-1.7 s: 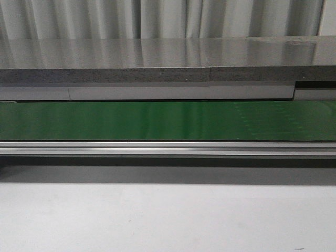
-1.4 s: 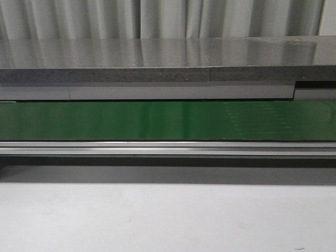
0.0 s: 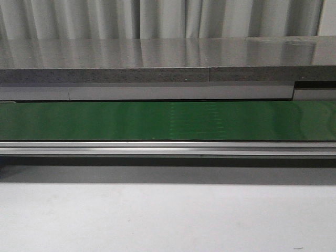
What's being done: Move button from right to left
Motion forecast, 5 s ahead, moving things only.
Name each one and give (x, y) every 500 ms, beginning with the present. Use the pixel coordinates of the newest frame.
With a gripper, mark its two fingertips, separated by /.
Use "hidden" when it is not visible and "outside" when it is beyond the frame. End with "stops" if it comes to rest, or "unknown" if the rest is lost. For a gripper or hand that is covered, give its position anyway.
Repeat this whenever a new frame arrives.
black push button with yellow cap: hidden hidden hidden hidden hidden (335, 107) (328, 109) (312, 111) (290, 111) (266, 111) (243, 111)

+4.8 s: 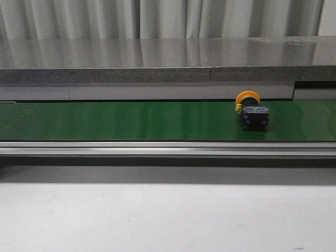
black push button with yellow cap: (253, 111) (229, 111) (205, 111) (181, 111) (159, 111) (134, 111) (110, 111) (88, 112) (65, 112) hidden hidden
black robot gripper: outside outside outside outside outside outside (27, 72)/(82, 70) (34, 90)/(87, 89) (44, 117)/(87, 118) outside outside

